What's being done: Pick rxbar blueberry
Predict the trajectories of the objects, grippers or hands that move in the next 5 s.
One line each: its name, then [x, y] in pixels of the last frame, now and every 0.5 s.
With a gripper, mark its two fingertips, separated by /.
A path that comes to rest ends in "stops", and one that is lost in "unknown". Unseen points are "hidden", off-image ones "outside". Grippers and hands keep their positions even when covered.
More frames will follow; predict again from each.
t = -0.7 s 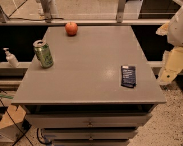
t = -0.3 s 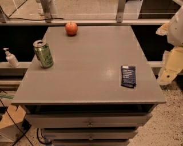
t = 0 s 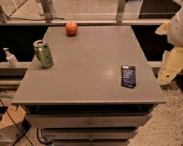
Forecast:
dark blue snack bar: [128, 77] [128, 77] [128, 77] [128, 77] [128, 77] [128, 77] [128, 77] [127, 77] [126, 76] [126, 66] [126, 66]
robot gripper with yellow fingers: [156, 32]/[160, 82] [148, 39]/[153, 84] [140, 46]/[145, 86] [138, 47]/[140, 85] [135, 49]/[136, 85] [131, 54]/[132, 86] [128, 63]/[128, 88] [125, 65]/[125, 85] [122, 67]/[123, 81] [124, 63]/[124, 70] [130, 49]/[130, 54]

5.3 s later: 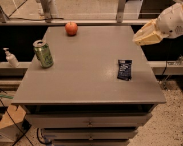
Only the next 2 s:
robot gripper with yellow fingers: [134, 39]/[134, 42] [133, 39]/[134, 42] [132, 38]/[133, 41] [131, 40]/[131, 50] [132, 33]/[131, 64]

